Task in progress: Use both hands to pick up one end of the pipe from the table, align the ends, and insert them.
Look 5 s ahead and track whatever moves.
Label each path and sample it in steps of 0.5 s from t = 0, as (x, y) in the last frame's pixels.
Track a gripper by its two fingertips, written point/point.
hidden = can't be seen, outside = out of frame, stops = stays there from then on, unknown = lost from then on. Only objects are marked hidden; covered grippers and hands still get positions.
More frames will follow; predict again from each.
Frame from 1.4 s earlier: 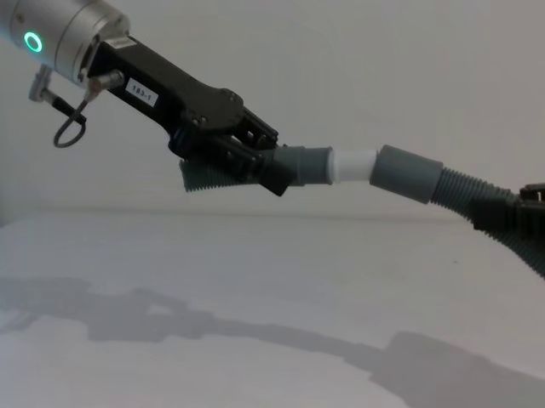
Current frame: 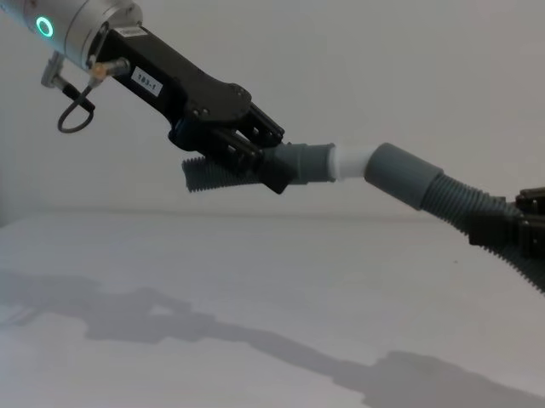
gray corrugated hose with white connector: (278, 167) (275, 171) (270, 176) (263, 181) (270, 178) (270, 178) (263, 180) (255, 183) (253, 185) (255, 186) (259, 185)
gray corrugated hose with gray socket: (466, 209) (463, 211) (462, 211) (461, 209) (456, 213) (457, 224) (461, 229) (460, 230) (456, 231) (452, 232) (451, 233)
left gripper: (286, 183)/(291, 163) (280, 188)/(286, 167) (273, 193)/(278, 172) (267, 197)/(272, 176) (272, 194)/(278, 173) (272, 195)/(278, 174) (266, 196)/(271, 175) (258, 199)/(263, 178) (257, 201)/(262, 180) (259, 202)/(264, 181) (262, 201)/(267, 180)
right gripper: (469, 229)/(479, 212) (468, 231)/(478, 214) (468, 231)/(478, 213) (467, 229)/(477, 212) (462, 234)/(473, 215) (461, 245)/(472, 225) (464, 248)/(475, 229) (463, 247)/(474, 229) (457, 248)/(468, 230) (453, 249)/(464, 231) (452, 250)/(463, 233)

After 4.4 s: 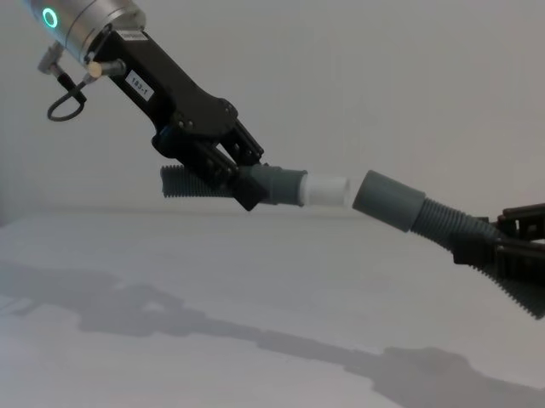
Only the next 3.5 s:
gray corrugated hose with white connector: (255, 186) (258, 185) (261, 184) (265, 183) (269, 183) (272, 182) (275, 181) (278, 181)
left gripper: (258, 202)/(263, 181) (261, 201)/(266, 180) (265, 200)/(270, 179) (268, 200)/(273, 178) (272, 199)/(277, 178) (275, 199)/(280, 178) (276, 198)/(283, 177) (277, 197)/(286, 177)

